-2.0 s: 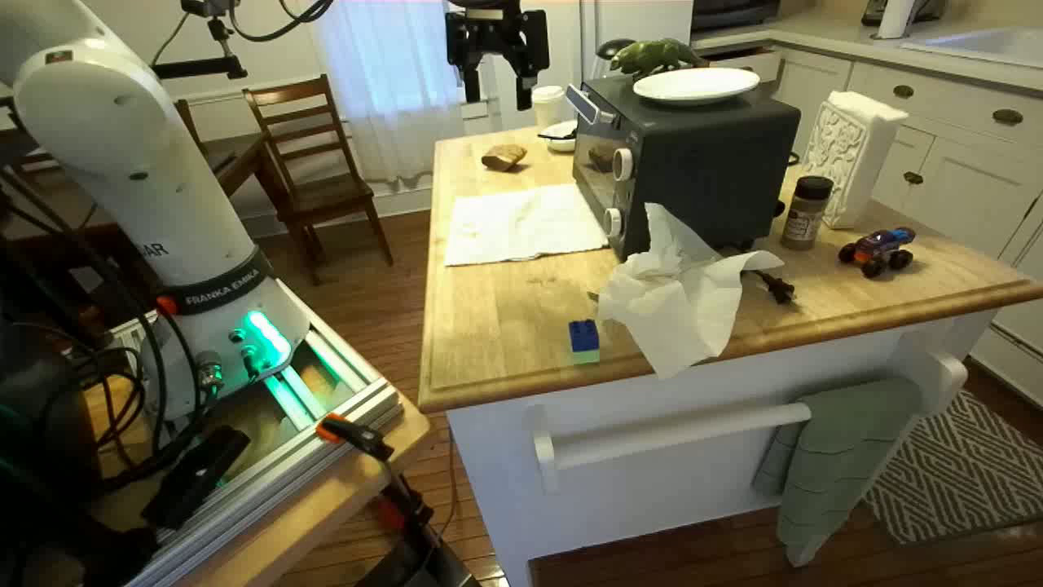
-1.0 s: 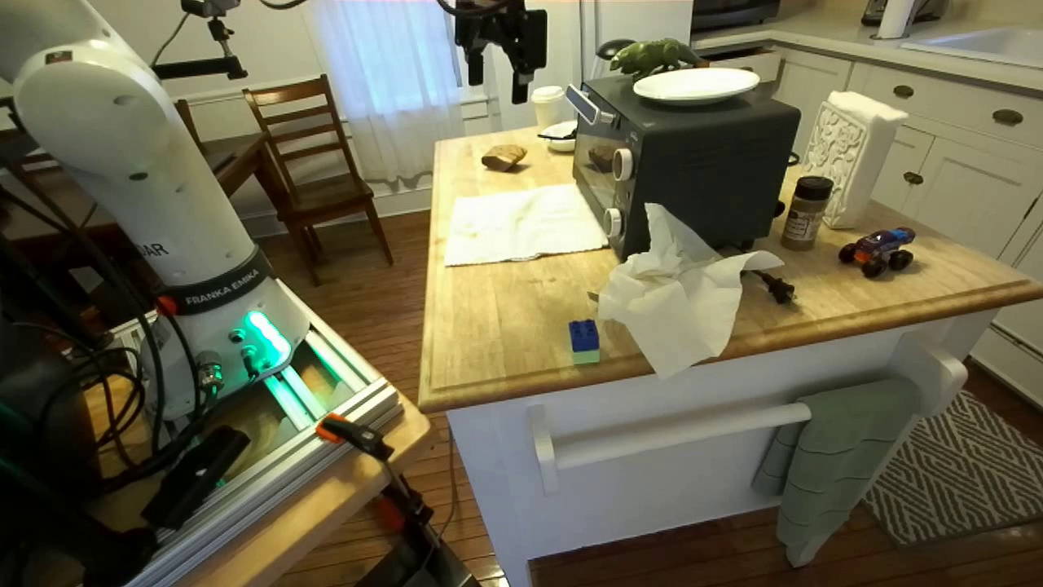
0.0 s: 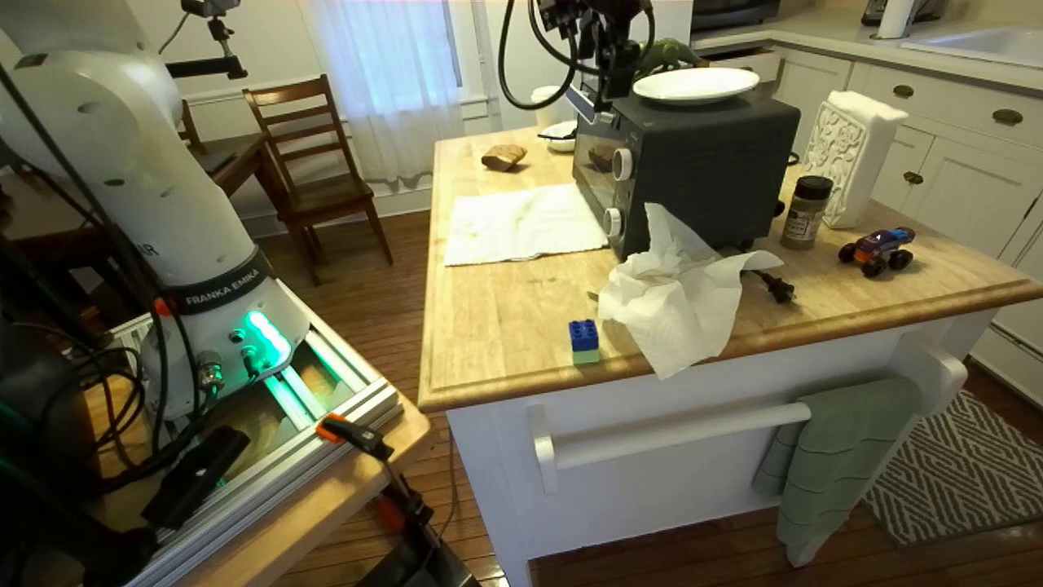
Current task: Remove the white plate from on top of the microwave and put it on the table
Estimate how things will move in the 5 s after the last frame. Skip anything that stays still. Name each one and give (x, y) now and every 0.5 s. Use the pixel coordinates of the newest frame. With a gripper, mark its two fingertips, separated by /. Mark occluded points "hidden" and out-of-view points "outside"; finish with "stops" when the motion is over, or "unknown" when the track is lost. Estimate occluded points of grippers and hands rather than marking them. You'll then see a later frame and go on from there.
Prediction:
white plate: (696, 83) (696, 83) (696, 83) (696, 83) (696, 83) (696, 83) (698, 79) (700, 74) (692, 65) (643, 28) (577, 9)
gripper: (600, 112)/(585, 64) (634, 113)/(626, 60) (639, 109)/(632, 56) (659, 109)/(654, 54) (681, 118)/(681, 61) (692, 121)/(695, 69) (701, 112)/(703, 89) (712, 94)/(713, 86) (711, 75)/(712, 70) (660, 50)/(661, 44) (587, 30)/(587, 24)

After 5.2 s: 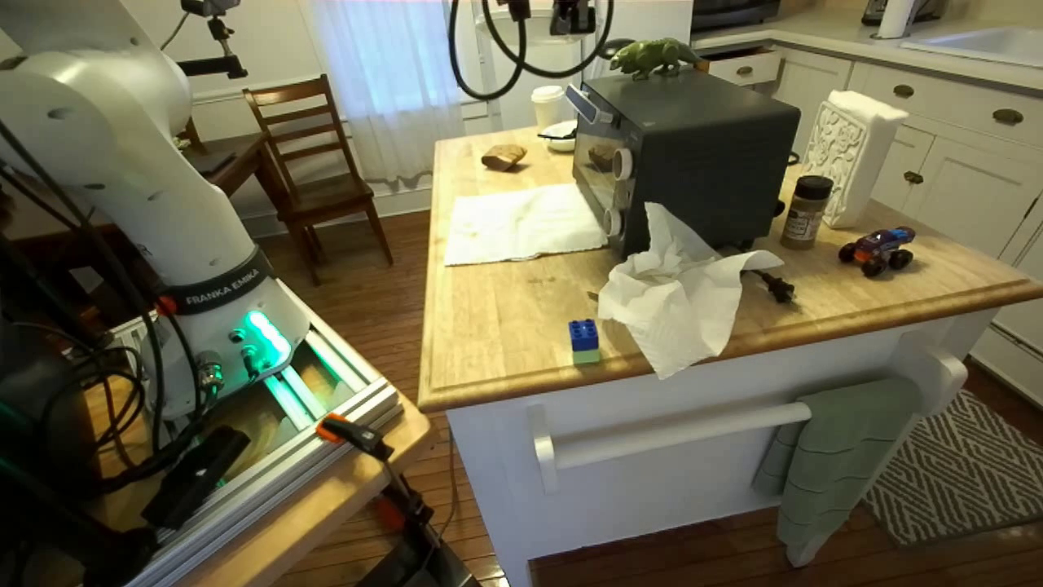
white plate: (549, 7) (525, 32) (502, 57) (494, 71) (491, 87) (483, 112) (488, 135) (504, 155) (508, 161) (509, 166) (496, 161)
gripper: (556, 37)/(556, 31) (497, 45)/(496, 39) (489, 71)/(489, 67) (488, 78)/(488, 74) (486, 80)/(486, 76) (465, 115)/(465, 112) (482, 138)/(482, 135) (500, 157)/(500, 154) (513, 172)/(513, 169) (508, 171)/(508, 168) (495, 166)/(495, 163)

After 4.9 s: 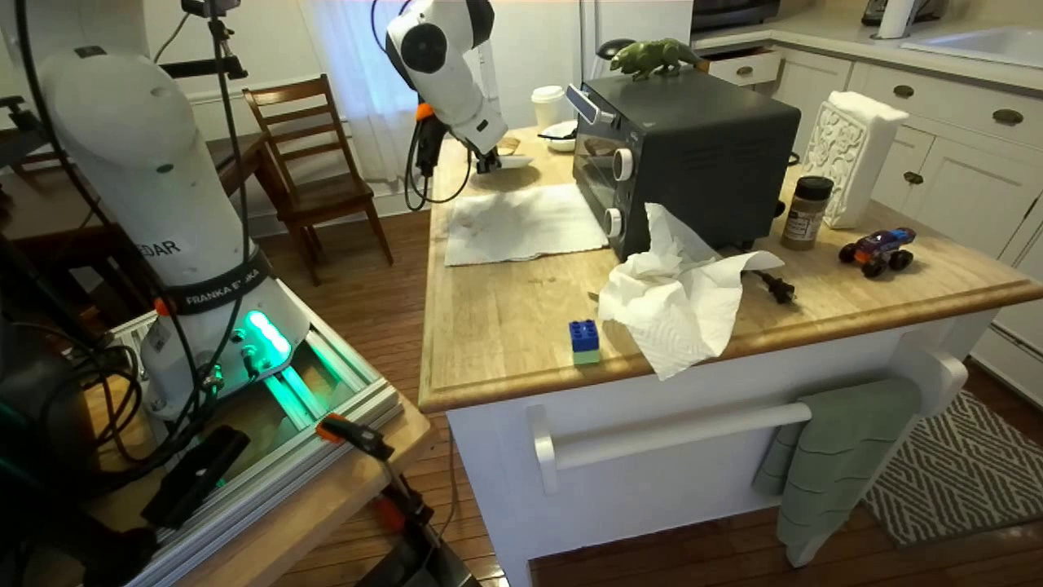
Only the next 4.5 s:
white plate: (497, 161) (489, 155) (504, 154) (520, 153) (531, 153) (531, 158) stops
gripper: (496, 167)/(496, 164) (490, 161)/(490, 158) (501, 160)/(501, 157) (526, 160)/(526, 157) (528, 162)/(528, 158) (526, 166)/(528, 148) (526, 173)/(529, 138) (521, 170)/(521, 133) (481, 154)/(474, 120) (479, 153)/(468, 124)

